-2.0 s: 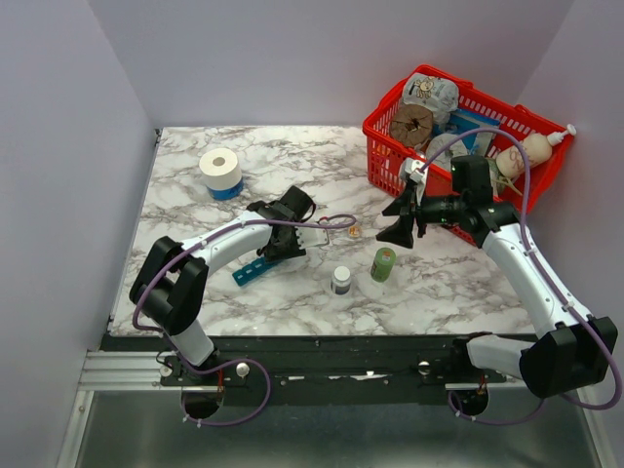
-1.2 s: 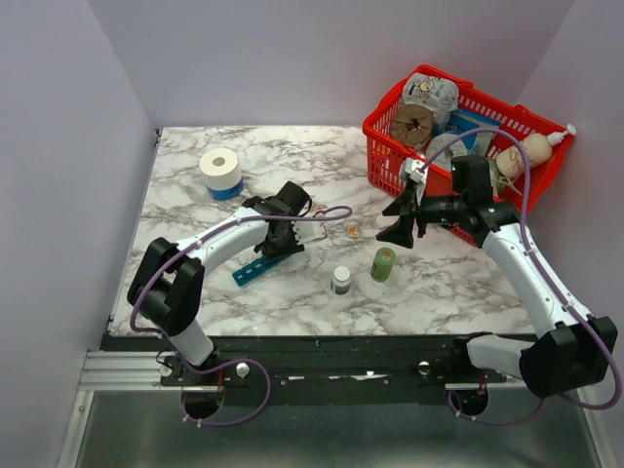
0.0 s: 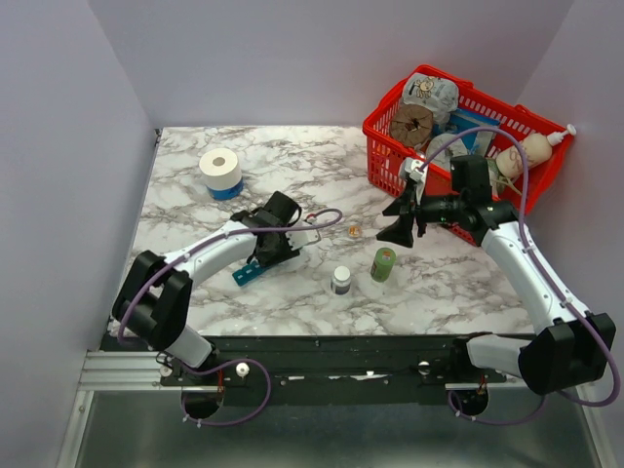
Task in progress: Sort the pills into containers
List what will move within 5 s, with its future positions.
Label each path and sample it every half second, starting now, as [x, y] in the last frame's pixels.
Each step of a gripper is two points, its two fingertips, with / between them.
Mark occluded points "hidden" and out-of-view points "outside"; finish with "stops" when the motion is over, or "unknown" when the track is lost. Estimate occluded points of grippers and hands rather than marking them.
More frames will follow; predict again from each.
clear bottle of yellow pills: hidden hidden [287, 245] [279, 250] [277, 251] [277, 251] [277, 251] [277, 251] [280, 253] [301, 257] [309, 257]
small gold bottle cap: [354, 231] [354, 231] [354, 231] [354, 231] [354, 231] hidden hidden hidden hidden [338, 230] [327, 246]
robot's left gripper: [263, 246]/[269, 261] [261, 241]/[270, 256] [281, 237]/[291, 254] [280, 238]/[291, 257] [276, 240]/[286, 258] [276, 240]/[286, 258] [276, 240]/[286, 259] [276, 240]/[286, 259] [279, 243]/[289, 262] [302, 251]/[307, 271] [313, 251]/[317, 271]
robot's right gripper: [378, 235]/[384, 212] [378, 237]/[383, 213] [381, 256]/[377, 222] [363, 216]/[361, 183] [352, 227]/[353, 201] [353, 244]/[353, 220] [352, 245]/[353, 223] [351, 237]/[352, 227] [346, 222]/[346, 211] [341, 234]/[336, 220] [327, 254]/[319, 239]

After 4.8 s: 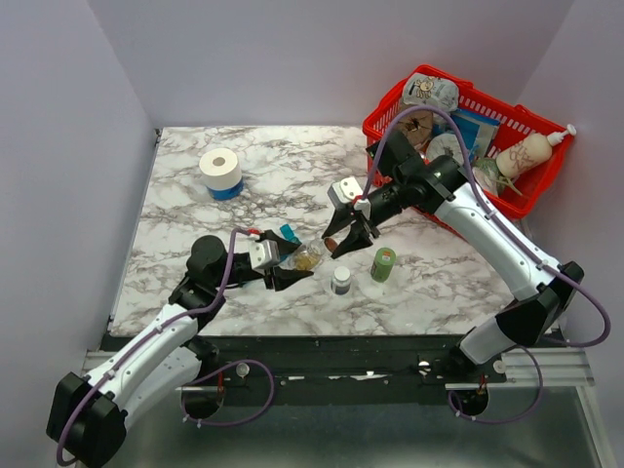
small gold bottle cap: [331, 244] [324, 248] [321, 250] [320, 252] [315, 249] [310, 242] [316, 246] [321, 250] [322, 251] [322, 251] [314, 237]
robot's left gripper: [310, 251]/[314, 271] [314, 254]/[318, 273] [315, 259]/[318, 278] [315, 261]/[318, 280] [310, 263]/[314, 281] [305, 250]/[312, 266] [307, 247]/[313, 266] [315, 257]/[317, 277] [315, 258]/[318, 278] [315, 258]/[318, 278] [307, 244]/[315, 261]
robot's right gripper: [331, 253]/[324, 238] [323, 256]/[316, 241] [323, 259]/[315, 245] [322, 261]/[313, 247] [316, 261]/[312, 249] [305, 249]/[308, 233] [319, 248]/[307, 209] [334, 273]/[310, 240] [327, 271]/[311, 247] [324, 267]/[311, 247] [309, 247]/[308, 232]

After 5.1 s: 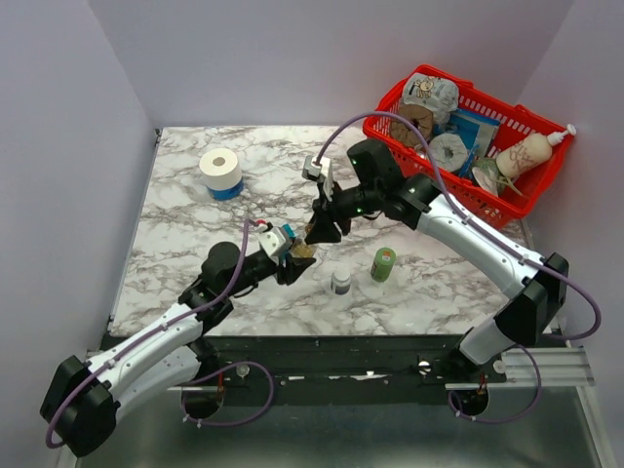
clear bottle of yellow pills: [304, 246] [308, 243] [316, 255] [319, 260] [312, 251] [302, 239] [296, 234] [302, 243] [308, 251] [307, 245] [307, 243]
small gold bottle cap: [311, 231] [314, 229] [324, 245] [328, 250] [318, 238] [305, 226] [299, 222] [308, 231] [316, 240] [313, 234] [313, 232]
robot's left gripper: [305, 241]/[316, 256] [310, 236]/[320, 252] [322, 254]/[325, 274] [324, 257]/[327, 277] [316, 245]/[324, 262] [304, 229]/[316, 243] [302, 235]/[312, 253] [320, 253]/[322, 274] [318, 254]/[321, 274] [303, 224]/[315, 240] [313, 240]/[319, 259]
robot's right gripper: [305, 241]/[308, 228] [309, 234]/[309, 198] [335, 270]/[310, 235] [328, 266]/[317, 249] [313, 250]/[310, 234] [299, 237]/[302, 218] [322, 247]/[310, 206] [330, 268]/[312, 242] [324, 263]/[315, 247] [299, 232]/[302, 212] [335, 261]/[315, 219]

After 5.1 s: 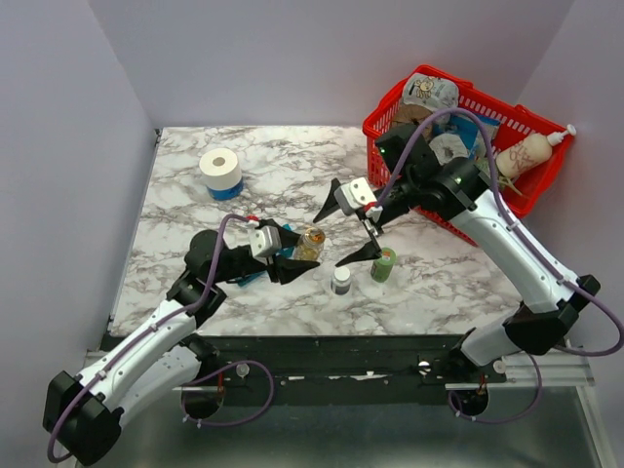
clear bottle of yellow pills: [309, 247] [316, 255] [312, 254] [315, 238] [336, 224] [344, 228] [349, 228] stops
small gold bottle cap: [315, 236] [323, 245] [315, 243] [314, 226] [335, 212] [343, 217] hidden hidden [353, 219] stops
robot's left gripper: [314, 241]/[320, 261] [321, 251]/[324, 271] [317, 247]/[322, 267] [311, 234]/[320, 251] [280, 217]/[300, 244] [259, 217]/[285, 240] [257, 218]/[283, 240] [255, 209]/[281, 224] [255, 215]/[277, 225] [256, 236]/[270, 258] [265, 254]/[274, 274]
robot's right gripper: [335, 263]/[314, 222] [327, 264]/[313, 240] [315, 254]/[309, 238] [303, 238]/[301, 223] [329, 221]/[332, 208] [336, 224]/[343, 214] [337, 222]/[350, 209] [334, 222]/[347, 193] [315, 219]/[316, 195] [295, 203]/[299, 196] [290, 203]/[296, 199]

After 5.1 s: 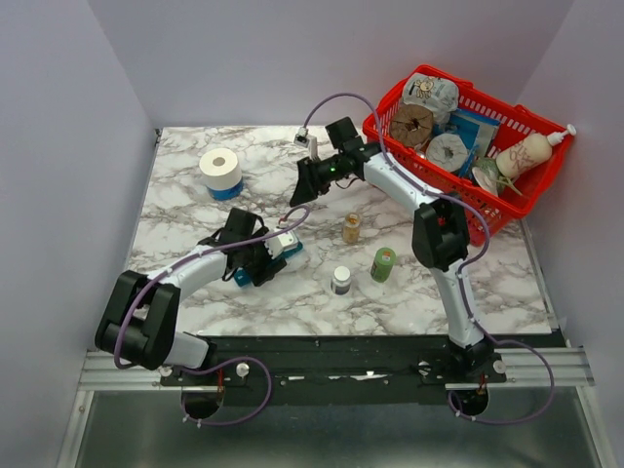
robot's left gripper: [263, 256]/[273, 276] [266, 260]/[271, 270] [267, 260]/[273, 270] [268, 259]/[274, 269] [270, 257]/[276, 267] stops
robot's right gripper: [289, 206]/[295, 202] [285, 213]/[290, 211] [286, 224]/[290, 222] [289, 229]/[292, 228] [289, 227]/[291, 225] [281, 220]/[288, 217] [284, 227]/[291, 224] [289, 234]/[296, 231] [289, 231]/[295, 228] [294, 238]/[299, 235] [300, 239]/[303, 237]

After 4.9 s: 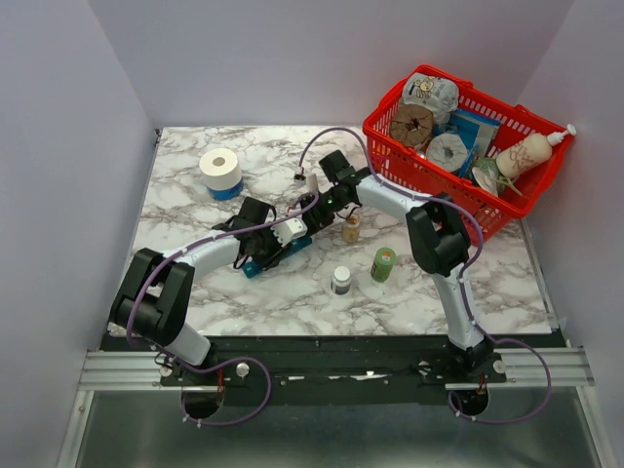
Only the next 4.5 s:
robot's left gripper: [272, 254]/[278, 263] [272, 253]/[278, 263] [272, 253]/[279, 262] [272, 253]/[279, 262] [273, 253]/[279, 262] [272, 253]/[279, 262] [271, 252]/[278, 261] [261, 242]/[279, 264] [235, 191]/[266, 205] [228, 174]/[262, 188]
robot's right gripper: [299, 239]/[303, 237] [304, 236]/[304, 236] [304, 235]/[304, 235] [304, 236]/[304, 236] [303, 231]/[303, 231] [304, 235]/[304, 235] [309, 209]/[309, 209] [335, 172]/[337, 170] [380, 174]/[404, 143] [414, 149]/[451, 133]

